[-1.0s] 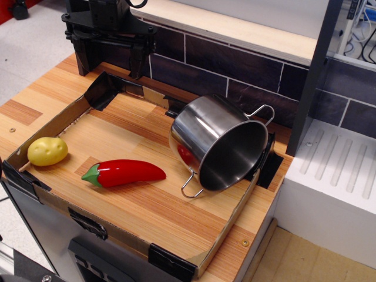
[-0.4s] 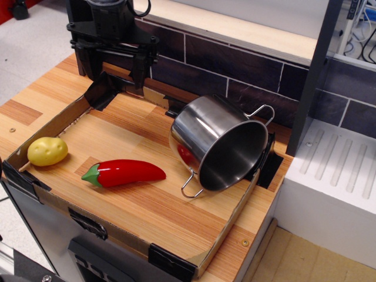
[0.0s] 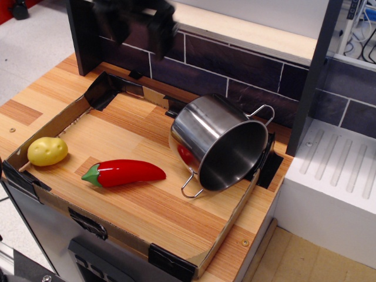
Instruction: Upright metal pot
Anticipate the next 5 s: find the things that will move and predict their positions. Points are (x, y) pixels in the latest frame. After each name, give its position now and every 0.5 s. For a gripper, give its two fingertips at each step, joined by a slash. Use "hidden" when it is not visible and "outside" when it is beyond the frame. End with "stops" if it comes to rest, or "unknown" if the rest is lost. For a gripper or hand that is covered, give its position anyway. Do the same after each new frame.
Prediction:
metal pot: (219, 143) (219, 143) (219, 143) (219, 143) (219, 143) (219, 143) (216, 145) (212, 146) (212, 145) (209, 141) (211, 135)
black robot gripper: (118, 43)/(161, 58) (177, 48)/(211, 73) (232, 81)/(260, 118) (240, 104)/(261, 145) (246, 109)/(264, 149) (245, 110)/(262, 148) (240, 112)/(254, 145) (240, 114)/(247, 131) (239, 107)/(246, 120) (230, 99)/(238, 111) (216, 88)/(222, 98)

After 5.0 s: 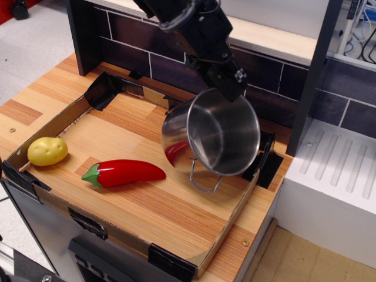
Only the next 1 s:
metal pot: (211, 135) (190, 138) (188, 143)
red chili pepper: (124, 173) (123, 173) (114, 174)
black robot gripper: (216, 88)/(222, 98) (182, 102)/(186, 110) (171, 106)/(185, 118)

